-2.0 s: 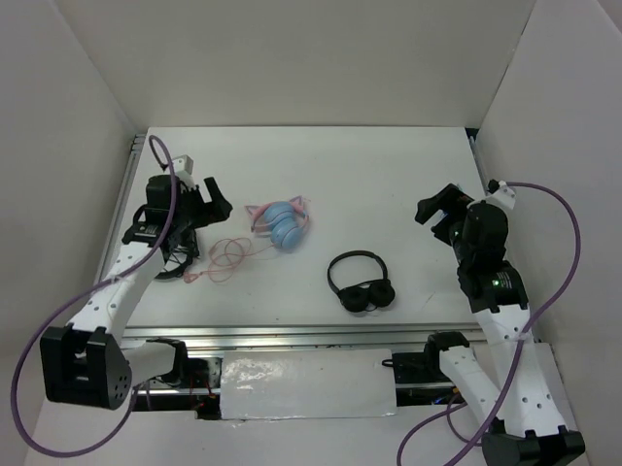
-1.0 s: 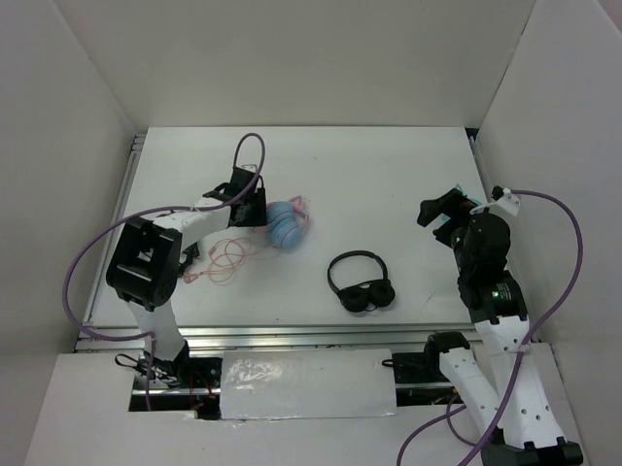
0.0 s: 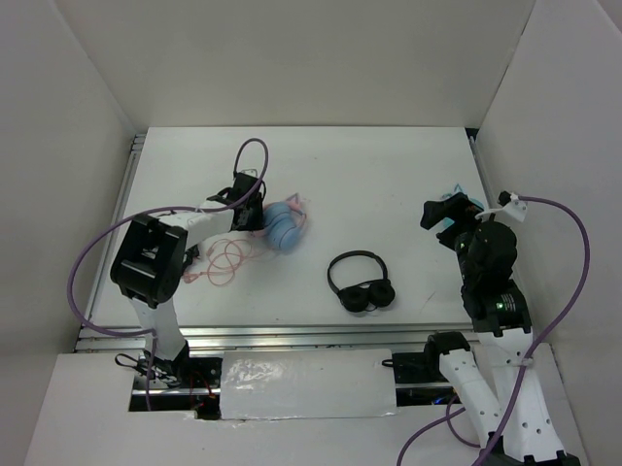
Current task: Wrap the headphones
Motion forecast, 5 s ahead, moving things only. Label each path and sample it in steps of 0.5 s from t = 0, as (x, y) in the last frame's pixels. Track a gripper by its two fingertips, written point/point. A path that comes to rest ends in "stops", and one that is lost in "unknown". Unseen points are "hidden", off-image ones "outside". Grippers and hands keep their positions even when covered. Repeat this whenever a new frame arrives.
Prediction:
pink and blue cat-ear headphones: (278, 223) (279, 222) (289, 174) (294, 200) (282, 122) (264, 55) (258, 82) (248, 97) (254, 129) (299, 207) (297, 213)
robot's left gripper: (246, 226)/(258, 225) (250, 224)/(257, 224) (251, 170)/(258, 170) (258, 190)/(265, 192) (249, 121)/(257, 122) (217, 47)/(226, 47) (210, 70)/(219, 69) (202, 100)/(210, 99) (209, 118)/(217, 118) (274, 179)/(278, 184) (268, 195)/(274, 199)
robot's right gripper: (427, 202)/(456, 220) (427, 203)/(457, 220) (407, 207)/(436, 216) (361, 215)/(386, 213) (315, 262)/(334, 242) (252, 241)/(272, 224) (264, 214)/(264, 214) (389, 152)/(389, 152) (383, 186)/(383, 186) (364, 156)/(364, 156) (336, 159)/(336, 159)

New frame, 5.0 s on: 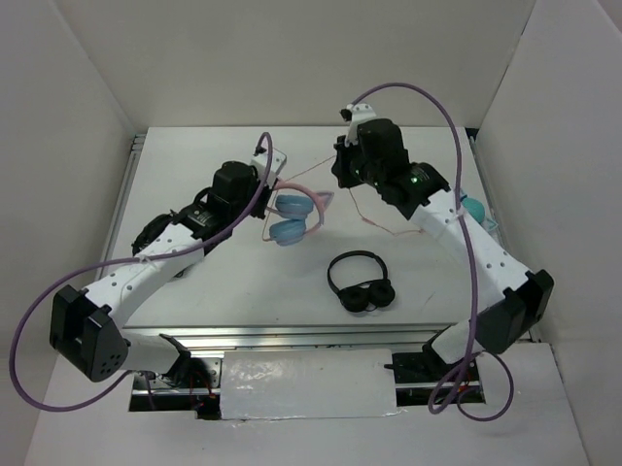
pink and blue cat-ear headphones: (296, 213) (283, 173) (284, 146) (275, 125) (268, 118) (262, 109) (244, 95) (201, 81) (184, 83) (207, 103) (226, 107)
robot's left gripper: (263, 190)/(269, 194) (243, 161)/(250, 162) (244, 131)/(251, 132) (232, 105)/(239, 107) (227, 104)/(235, 105) (219, 94)/(227, 95) (198, 82)/(207, 83) (152, 74)/(160, 74) (143, 81)/(150, 80) (168, 99)/(174, 98) (186, 100)/(192, 100)
robot's right gripper: (335, 168)/(335, 168) (319, 223)/(321, 223) (303, 233)/(328, 222) (302, 252)/(321, 232) (318, 265)/(334, 233) (310, 254)/(326, 230) (312, 231)/(312, 231) (391, 218)/(391, 218) (375, 220)/(378, 220) (338, 233)/(360, 222) (284, 234)/(297, 209)

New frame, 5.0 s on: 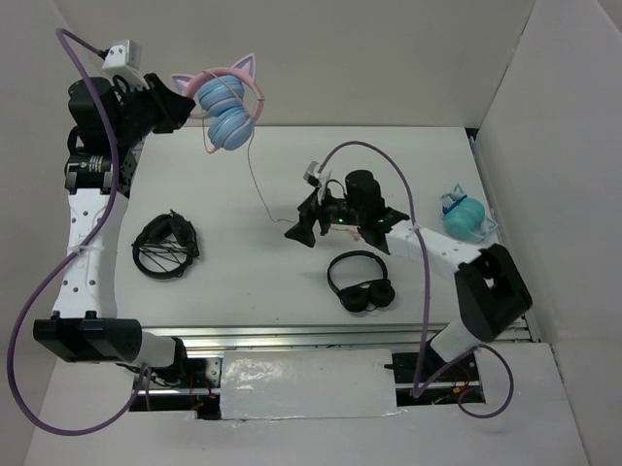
pink and blue cat-ear headphones: (225, 107) (228, 101) (254, 146) (284, 191) (307, 223) (283, 180) (257, 151) (246, 131) (262, 139) (284, 166) (296, 205)
robot's left gripper: (186, 100)/(192, 100) (190, 88)/(196, 89) (225, 114)/(229, 120) (286, 198)/(289, 203) (287, 202)/(291, 206) (245, 165)/(251, 167) (215, 139)/(222, 139) (205, 126)/(212, 126) (223, 124)/(229, 125) (249, 142)/(253, 147) (277, 180)/(279, 186)
robot's right gripper: (284, 233)/(297, 209) (259, 222)/(264, 217) (307, 175)/(307, 175) (351, 134)/(351, 134) (327, 143)/(327, 143) (321, 173)/(321, 173) (301, 201)/(301, 201) (292, 214)/(292, 214) (302, 213)/(302, 213) (311, 186)/(311, 186) (329, 168)/(329, 168)

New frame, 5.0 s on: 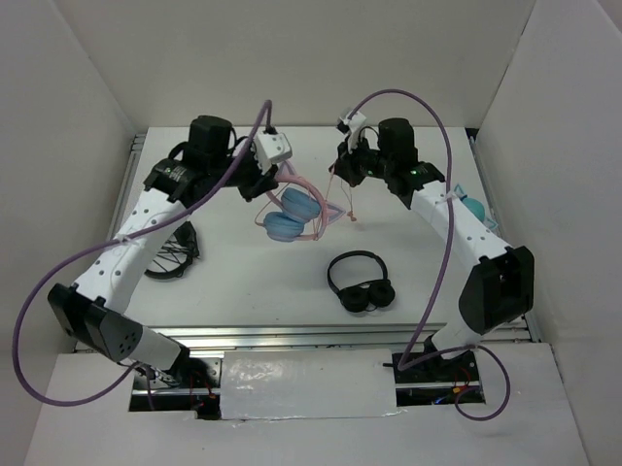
pink and blue cat-ear headphones: (296, 206) (278, 187) (265, 171) (269, 156) (276, 149) (268, 148) (270, 146) (281, 175) (295, 225) (304, 232) (303, 195)
robot's left gripper: (276, 179)/(279, 185) (260, 169)/(265, 173) (228, 151)/(234, 153) (227, 143)/(234, 144) (233, 133)/(239, 135) (223, 133)/(230, 134) (222, 128)/(229, 130) (236, 132)/(242, 135) (272, 181)/(275, 188) (290, 201)/(291, 207) (274, 171)/(279, 174)
robot's right gripper: (329, 169)/(329, 169) (323, 161)/(323, 161) (300, 179)/(300, 179) (287, 204)/(291, 201) (303, 221)/(320, 205) (306, 261)/(320, 227) (307, 248)/(325, 218) (302, 223)/(305, 218) (326, 205)/(328, 199) (340, 178)/(343, 173) (330, 185)/(336, 182)

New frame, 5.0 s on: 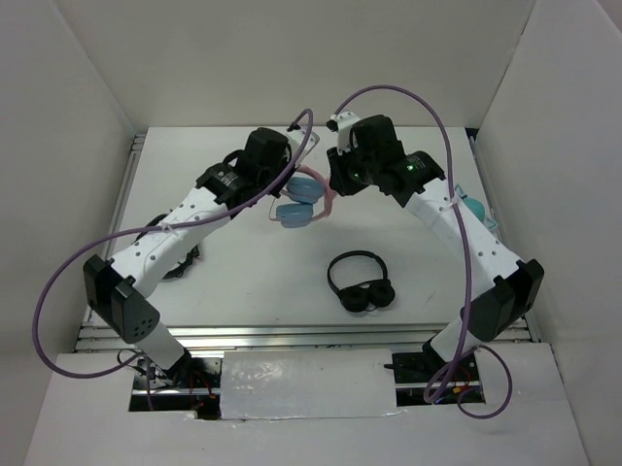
pink and blue cat-ear headphones: (303, 196) (297, 177) (294, 176) (298, 169) (298, 170) (302, 177) (308, 181) (319, 184) (358, 163) (376, 131) (384, 141)
robot's left gripper: (276, 172)/(280, 176) (263, 159)/(268, 161) (255, 160)/(260, 162) (264, 154)/(268, 155) (264, 154)/(269, 155) (270, 161)/(275, 163) (274, 165)/(279, 167) (265, 162)/(290, 176) (250, 168)/(279, 183) (207, 215)/(236, 213) (200, 212)/(229, 209)
robot's right gripper: (331, 185)/(337, 182) (314, 195)/(319, 192) (322, 217)/(327, 215) (321, 227)/(336, 214) (334, 215)/(360, 194) (324, 187)/(347, 173) (325, 183)/(331, 178) (336, 180)/(342, 178) (370, 160)/(376, 163) (391, 127)/(396, 132) (399, 143)/(402, 150)

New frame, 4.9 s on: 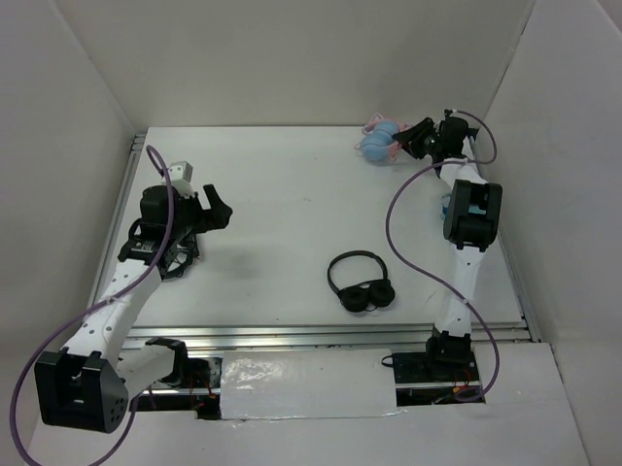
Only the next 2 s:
pink and blue cat-ear headphones: (381, 140) (393, 146) (400, 150) stops
robot's left gripper: (201, 212)/(230, 209) (200, 213)/(228, 210) (199, 213)/(227, 209) (195, 222)/(223, 217) (193, 228)/(222, 224)
robot's right gripper: (394, 136)/(398, 142) (402, 146)/(412, 166) (425, 122)/(442, 141) (418, 178)/(445, 195) (410, 231)/(436, 247)

